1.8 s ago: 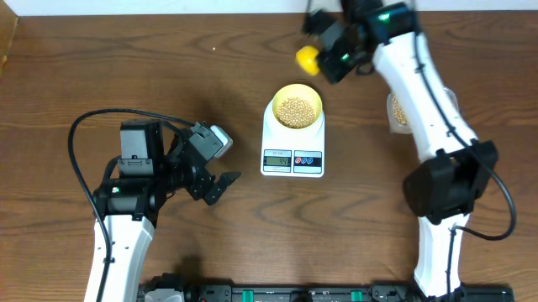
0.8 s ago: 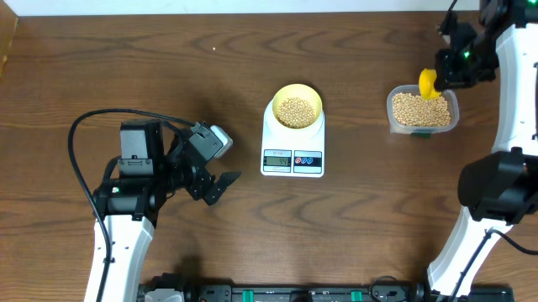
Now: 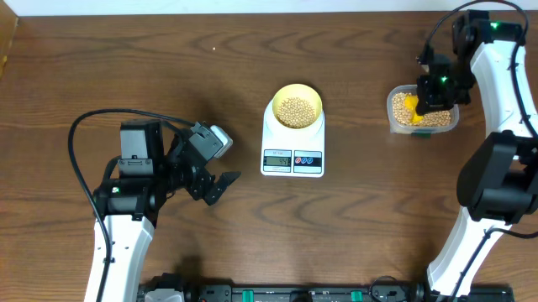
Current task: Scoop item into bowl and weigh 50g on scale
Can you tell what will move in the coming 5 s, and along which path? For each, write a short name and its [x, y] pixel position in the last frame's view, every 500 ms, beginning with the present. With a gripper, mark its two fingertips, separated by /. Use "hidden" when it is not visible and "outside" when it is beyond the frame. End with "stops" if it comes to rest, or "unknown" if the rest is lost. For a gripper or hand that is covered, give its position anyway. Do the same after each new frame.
yellow measuring scoop: [418, 105] [419, 106] [431, 102] [404, 92] [376, 81] [351, 73] [335, 71] [318, 76] [303, 89] [304, 94] [304, 94]
robot's right gripper: [418, 111]/[418, 111] [419, 111]/[419, 111] [436, 105]/[436, 105] [430, 98]/[430, 98] [402, 81]/[402, 81] [352, 79]/[352, 79] [326, 80]/[326, 80] [323, 79]/[323, 79] [310, 93]/[310, 93] [312, 99]/[312, 99] [311, 99]/[311, 99]

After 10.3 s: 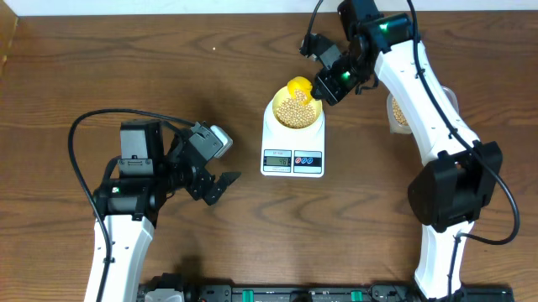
yellow measuring scoop: [307, 90] [307, 90] [312, 86] [316, 84] [316, 84] [312, 87] [309, 86] stops
robot's right gripper: [314, 94]/[314, 94] [315, 93]/[315, 93] [322, 88]/[322, 88] [323, 87]/[323, 87] [325, 87]/[325, 87] [320, 90]/[320, 90] [317, 91]/[317, 91] [313, 92]/[313, 92] [317, 89]/[317, 89] stops

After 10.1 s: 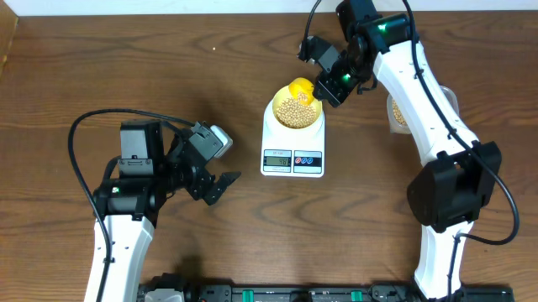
yellow measuring scoop: [308, 91] [305, 90] [308, 89] [313, 87] [313, 87] [323, 79] [370, 73] [419, 82] [441, 100] [434, 102] [421, 104]
robot's right gripper: [316, 94]/[316, 94] [312, 95]/[312, 95] [315, 94]/[315, 94] [321, 90]/[321, 90] [321, 91]/[321, 91] [328, 83]/[328, 83] [375, 73]/[375, 73] [439, 86]/[439, 86] [440, 104]/[440, 104] [430, 101]/[430, 101] [417, 107]/[417, 107]

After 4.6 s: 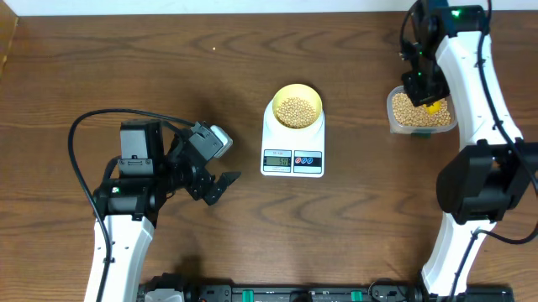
yellow measuring scoop: [431, 102] [418, 105] [429, 100] [440, 96] [447, 97] [448, 107] [452, 114] [450, 112] [439, 111] stops
robot's right gripper: [428, 102]/[428, 102] [418, 106]/[418, 106] [458, 96]/[458, 96] [451, 93]/[451, 93] [447, 93]/[447, 93] [440, 110]/[440, 110] [462, 114]/[476, 125] [461, 108]/[477, 121] [454, 107]/[471, 118] [475, 115]/[491, 127] [497, 87]/[517, 98]

